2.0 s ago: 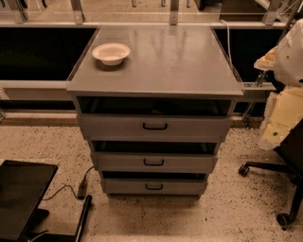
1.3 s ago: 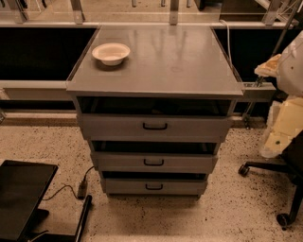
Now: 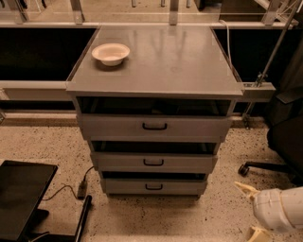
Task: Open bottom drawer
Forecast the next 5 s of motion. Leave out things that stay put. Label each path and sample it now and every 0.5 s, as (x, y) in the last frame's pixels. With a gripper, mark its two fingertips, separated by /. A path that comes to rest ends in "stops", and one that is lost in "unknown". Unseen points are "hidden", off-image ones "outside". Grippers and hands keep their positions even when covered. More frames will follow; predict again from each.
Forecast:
robot gripper with yellow fingers: (235, 183)/(240, 240) (226, 196)/(230, 240) (216, 209)/(220, 240) (207, 208)/(211, 240) (199, 206)/(201, 240) (190, 203)/(192, 240) (183, 195)/(182, 236) (185, 194)/(183, 233) (187, 193)/(182, 232) (192, 191)/(183, 230) (193, 189)/(182, 226)

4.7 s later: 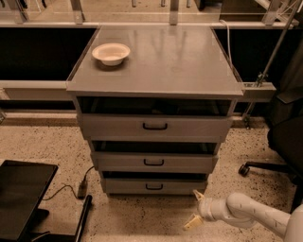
robot gripper with yellow fingers: (194, 190)/(184, 229) (193, 188)/(181, 225) (191, 185)/(178, 221) (190, 182)/(176, 216) (193, 173)/(178, 207) (192, 174)/(177, 206) (190, 174)/(175, 204) (188, 173)/(172, 202) (185, 175)/(173, 198) (182, 177)/(175, 191) (181, 179)/(176, 190)

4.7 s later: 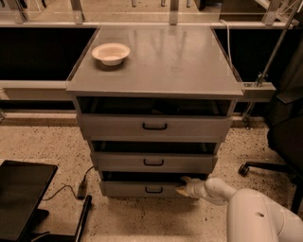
grey drawer with black handle: (154, 181) (154, 181) (154, 182) (154, 183) (154, 185) (154, 186) (154, 188) (154, 191) (154, 192) (154, 195) (154, 198)
robot gripper with yellow fingers: (181, 178)/(176, 189) (180, 179)/(175, 190) (180, 181)/(175, 191) (179, 184)/(175, 193) (179, 187)/(175, 196) (179, 189)/(175, 198) (180, 191)/(176, 201) (180, 196)/(175, 205) (180, 198)/(176, 208) (181, 202)/(176, 212) (181, 206)/(176, 217)

